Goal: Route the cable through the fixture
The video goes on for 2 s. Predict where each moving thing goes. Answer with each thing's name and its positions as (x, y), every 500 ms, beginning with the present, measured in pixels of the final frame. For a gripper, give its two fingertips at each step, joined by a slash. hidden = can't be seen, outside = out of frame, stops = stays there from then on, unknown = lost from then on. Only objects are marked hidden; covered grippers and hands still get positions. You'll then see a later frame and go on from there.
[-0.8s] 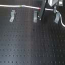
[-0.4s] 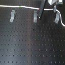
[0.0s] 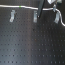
white cable: (37, 9) (38, 9) (39, 10) (37, 10) (36, 9)
robot gripper: (54, 11)/(55, 10) (56, 11)/(57, 9) (57, 11)/(58, 9) (55, 12)/(56, 10) (53, 13)/(54, 11)

